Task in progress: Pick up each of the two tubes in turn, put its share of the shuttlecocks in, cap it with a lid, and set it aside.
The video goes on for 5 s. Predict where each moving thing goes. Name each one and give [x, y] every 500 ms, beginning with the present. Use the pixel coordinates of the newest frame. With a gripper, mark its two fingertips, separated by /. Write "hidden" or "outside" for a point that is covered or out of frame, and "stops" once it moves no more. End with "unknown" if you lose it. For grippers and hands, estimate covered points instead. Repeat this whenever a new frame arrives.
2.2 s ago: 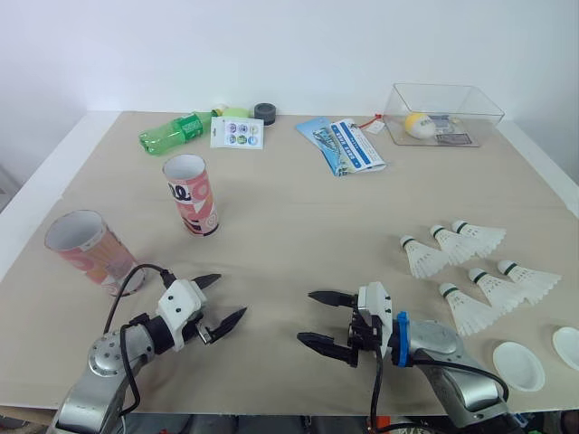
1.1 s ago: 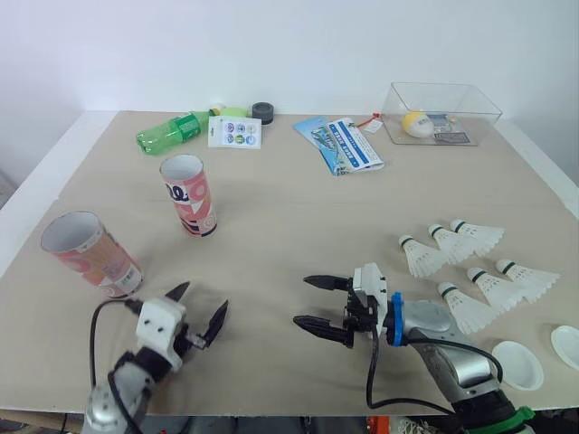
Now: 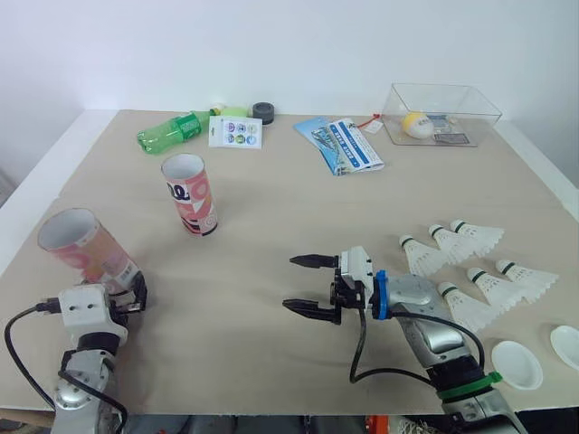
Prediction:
pink and orange tube: [90, 250] [98, 250] [107, 249] [170, 252] [248, 256] [291, 263] [303, 267] [308, 268] [312, 269] [313, 268] [310, 259]
white shuttlecock: [468, 309] [468, 309] [468, 309] [468, 309] [468, 309] [468, 309] [468, 309] [468, 309] [468, 309] [470, 309] [450, 292]
left gripper: [89, 274]/[140, 270] [96, 269]/[146, 268] [103, 263]/[152, 266] [165, 262]/[194, 278] [240, 261]/[245, 294] [280, 265]/[275, 305] [292, 269]/[287, 309] [297, 270]/[292, 310] [300, 271]/[296, 311] [302, 270]/[298, 310] [300, 261]/[295, 301]
right gripper: [289, 259]/[282, 303] [292, 260]/[283, 303] [294, 261]/[284, 304] [307, 261]/[295, 301] [324, 261]/[308, 299] [369, 276]/[347, 310] [439, 303]/[403, 334] [473, 315]/[429, 335] [479, 315]/[433, 322] [474, 318]/[430, 308] [456, 305]/[428, 301]

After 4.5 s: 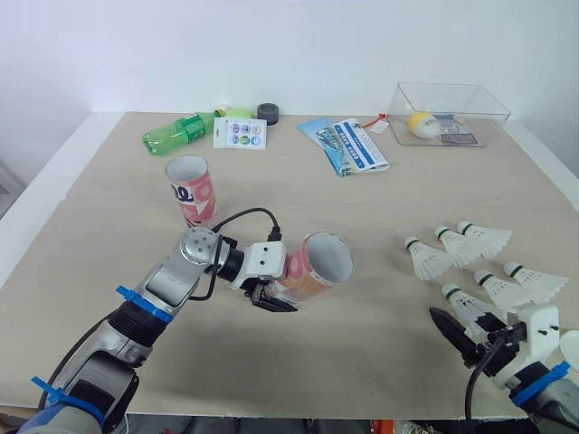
pink and orange tube: [313, 268] [310, 259] [308, 250] [313, 244] [316, 240] stops
white shuttlecock: [470, 309] [450, 292] [429, 276] [380, 233] [350, 208] hidden hidden hidden hidden hidden hidden
white shuttlecock: [423, 258] [423, 258] [423, 258] [423, 258] [423, 258] [423, 258] [423, 258] [422, 251] [415, 219] [409, 187] hidden
left gripper: [302, 270]/[298, 310] [300, 261]/[295, 301] [298, 252]/[293, 291] [304, 248]/[300, 287] [308, 245]/[304, 285] [307, 244]/[303, 283] [308, 243]/[304, 283] [311, 246]/[307, 286] [311, 244]/[307, 284] stops
right gripper: [474, 318]/[430, 308] [456, 305]/[428, 301] [438, 291]/[426, 294] [389, 245]/[383, 253] [352, 206]/[352, 234] [374, 208]/[366, 253] [426, 244]/[397, 266] [424, 250]/[393, 261] [415, 222]/[394, 233] [407, 195]/[396, 205] [404, 183]/[395, 203]

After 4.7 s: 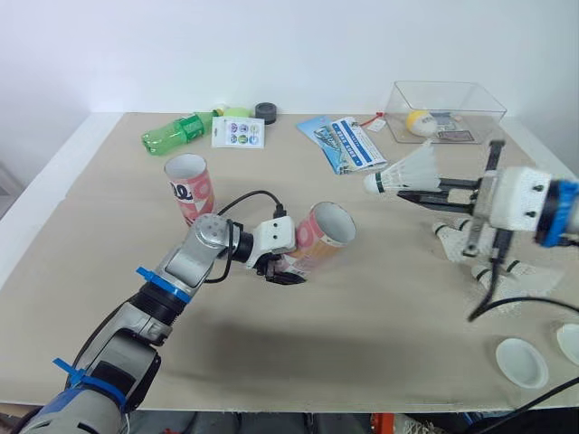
white shuttlecock: [500, 291] [500, 291] [500, 291] [500, 291] [501, 291] [506, 289] [505, 280] [505, 272] [413, 224] [355, 213] [334, 226]
right gripper: [404, 184]/[396, 193] [405, 182]/[395, 209] [406, 180]/[393, 224] [452, 208]/[425, 248] [528, 289]/[489, 303] [513, 299]/[476, 307] [505, 289]/[481, 295] [497, 279]/[487, 283] [412, 232]/[407, 240] [360, 195]/[362, 222] [354, 156]/[359, 205]

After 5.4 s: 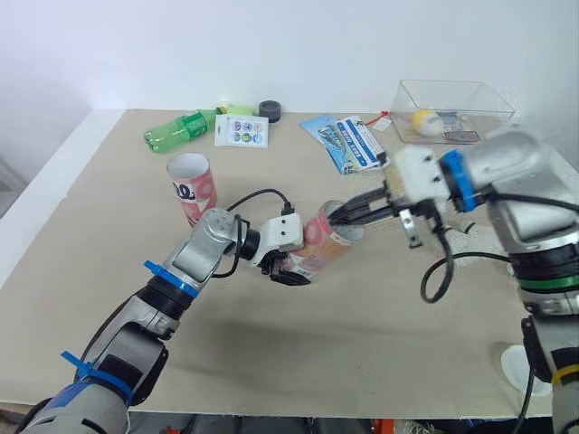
pink and orange tube: [325, 238] [325, 238] [325, 238] [327, 239] [329, 237] [330, 251] [338, 262] [343, 265] stops
white shuttlecock: [333, 228] hidden hidden [335, 230] [334, 225] [332, 240] [340, 253] [345, 257] stops
white round lid: [521, 366] [521, 366] [521, 366] [521, 366] [521, 366] [521, 366] [521, 366] [524, 365] [526, 365] [521, 359] [477, 310]
left gripper: [316, 242]/[312, 282] [316, 242]/[312, 282] [316, 242]/[313, 282] [317, 243]/[314, 283] [326, 243]/[326, 282] [333, 257]/[338, 293] [339, 266]/[344, 301] [344, 269]/[350, 305] stops
right gripper: [327, 217]/[329, 222] [308, 248]/[310, 251] [313, 240]/[315, 244] [338, 214]/[340, 219] [371, 205]/[371, 210] [406, 230]/[405, 234] [486, 280]/[475, 298] [516, 306]/[507, 339] [526, 327]/[521, 355] [518, 335]/[515, 342] [472, 284]/[470, 290]

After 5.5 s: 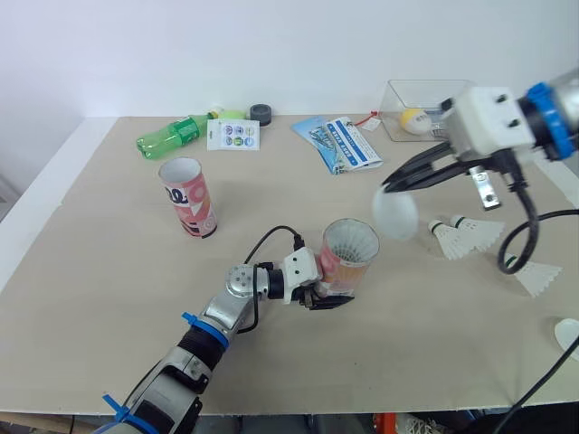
white round lid: [395, 213] [358, 236] [346, 236] [346, 230] [349, 225] [351, 224] [349, 227] [347, 230] [345, 232] stops
right gripper: [382, 184]/[385, 191] [338, 215]/[341, 221] [324, 218]/[328, 224] [325, 210]/[329, 215] [328, 204]/[332, 209] [330, 202]/[334, 208] [328, 208]/[331, 214] [325, 212]/[329, 218] [323, 215]/[327, 220] [321, 213]/[330, 224] [318, 208]/[337, 230]

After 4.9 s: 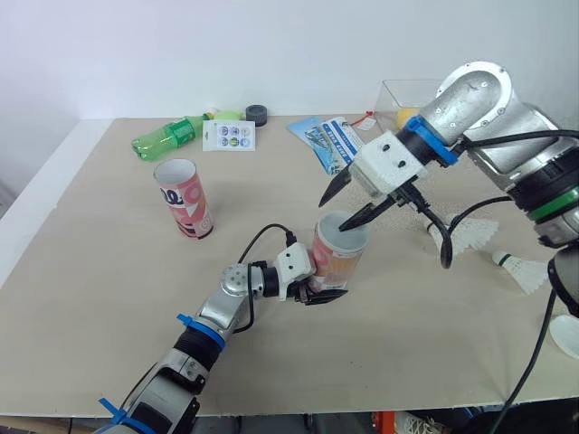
pink and orange tube: [338, 253] [335, 253] [332, 252] [331, 252] [330, 252] [329, 252] [329, 252] [328, 252] [326, 253] stops
white round lid: [343, 231] [340, 231] [336, 231] [335, 232] [334, 232] [333, 232] [332, 231] [332, 230] [331, 230] stops
left gripper: [342, 256]/[348, 290] [340, 256]/[346, 291] [337, 256]/[343, 291] [336, 256]/[342, 291] [336, 256]/[342, 290] [334, 255]/[341, 291] [333, 254]/[341, 294] [314, 255]/[325, 293] [295, 256]/[307, 295] [279, 259]/[294, 299] [275, 260]/[291, 301]
right gripper: [318, 206]/[339, 230] [317, 218]/[329, 233] [316, 229]/[319, 236] [315, 232]/[317, 238] [314, 233]/[316, 239] [333, 218]/[333, 228] [384, 183]/[380, 203] [358, 232]/[346, 262] [337, 261]/[321, 296] [327, 261]/[310, 295] [324, 261]/[306, 297]

